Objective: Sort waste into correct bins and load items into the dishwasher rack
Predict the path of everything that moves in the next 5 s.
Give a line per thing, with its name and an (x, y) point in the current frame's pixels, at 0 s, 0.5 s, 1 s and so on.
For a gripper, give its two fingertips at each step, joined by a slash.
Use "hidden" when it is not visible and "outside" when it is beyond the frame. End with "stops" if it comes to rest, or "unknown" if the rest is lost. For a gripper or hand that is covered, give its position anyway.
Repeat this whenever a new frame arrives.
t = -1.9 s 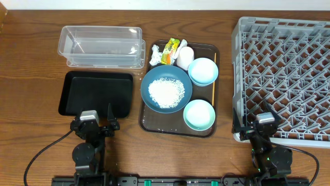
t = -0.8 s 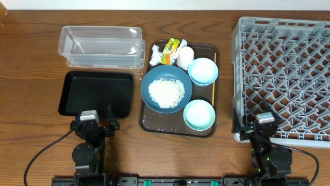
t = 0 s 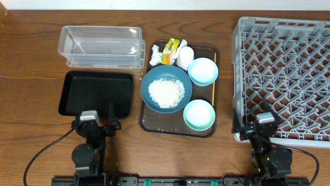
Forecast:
dark blue plate: (167, 89) (167, 89) (167, 89) (167, 89) (167, 89) (167, 89) (167, 89) (167, 89) (167, 89) (164, 85) (154, 79)
white rice: (167, 93) (167, 93) (167, 93) (167, 93) (167, 93) (167, 93) (167, 93) (167, 93) (167, 94) (164, 88) (154, 83)
left gripper: (83, 103)/(112, 102) (98, 96)/(125, 106) (126, 72)/(135, 82) (164, 71)/(170, 79) (185, 72)/(194, 85) (190, 83)/(201, 92) (187, 86)/(198, 92) (188, 89)/(195, 93) (190, 91)/(193, 93) (188, 86)/(191, 88) (178, 78)/(181, 80)

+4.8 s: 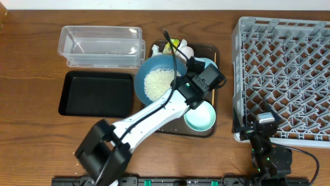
dark blue plate: (162, 82) (142, 75) (128, 76) (122, 80) (118, 81) (112, 83) (106, 83) (99, 83) (98, 83) (122, 85) (143, 87)
white rice: (162, 85) (141, 80) (125, 85) (117, 91) (113, 93) (106, 98) (104, 98) stops
left gripper: (187, 83)/(190, 85) (166, 72)/(169, 74) (147, 66)/(150, 69) (133, 64)/(136, 66) (123, 63)/(125, 65) (111, 64)/(113, 66) (100, 66)/(102, 69) (91, 69)/(92, 71) (90, 68)/(91, 71) (129, 77)/(131, 79) (159, 84)/(163, 87)

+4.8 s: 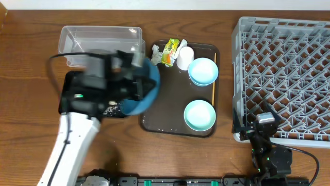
dark blue plate: (137, 86) (152, 89) (168, 92) (169, 92) (168, 93) (168, 93) (167, 95) (166, 97) stops
left gripper: (152, 82)/(155, 84) (169, 88)/(174, 91) (187, 95)/(193, 98) (180, 84)/(189, 90) (162, 80)/(176, 84) (156, 92)/(169, 95) (155, 100)/(167, 103) (154, 105)/(167, 109) (151, 105)/(164, 109) (85, 78)/(98, 87) (63, 78)/(74, 85)
right gripper: (234, 108)/(265, 101) (234, 108)/(265, 101) (234, 108)/(265, 101) (234, 108)/(265, 101) (234, 108)/(265, 101) (234, 108)/(265, 101) (234, 108)/(265, 101) (234, 108)/(265, 101) (234, 108)/(265, 101) (234, 108)/(265, 101) (239, 103)/(273, 98)

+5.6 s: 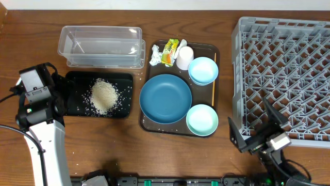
mint green bowl: (202, 120) (202, 120) (202, 120) (202, 120) (202, 120) (202, 121) (204, 119) (214, 105) (254, 44) (308, 20) (295, 15)
right gripper: (228, 117)/(263, 98) (211, 85)/(233, 63) (194, 95)/(206, 83) (181, 124)/(196, 117) (182, 130)/(195, 124) (185, 131)/(194, 126) (191, 127)/(194, 125) (200, 111)/(203, 108) (241, 46)/(244, 43) (299, 18)/(300, 15) (287, 20)/(288, 17)

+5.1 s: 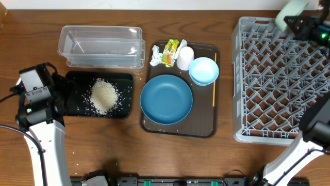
mint green bowl: (291, 13) (299, 30) (299, 33) (298, 35) (301, 43) (300, 47) (299, 50) (298, 55) stops
right gripper: (284, 20)/(285, 18) (294, 34)/(295, 31) (293, 38)/(294, 35) (291, 42)/(292, 39) (297, 53)/(298, 49) (306, 46)/(308, 41) (308, 41)/(310, 34) (294, 50)/(298, 43) (295, 22)/(299, 11) (257, 40)/(262, 33) (218, 58)/(225, 54)

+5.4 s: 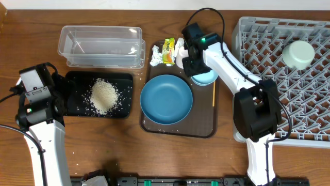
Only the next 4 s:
light blue bowl: (204, 71) (208, 72) (231, 61) (268, 47) (278, 55) (277, 55) (277, 55) (280, 47) (285, 35)
right gripper: (188, 72)/(195, 71) (193, 74)/(196, 73) (215, 61)/(218, 59) (257, 44)/(259, 41) (276, 51)/(277, 49) (275, 52)/(276, 49) (274, 53)/(275, 50) (277, 46)/(278, 43) (282, 35)/(283, 33)

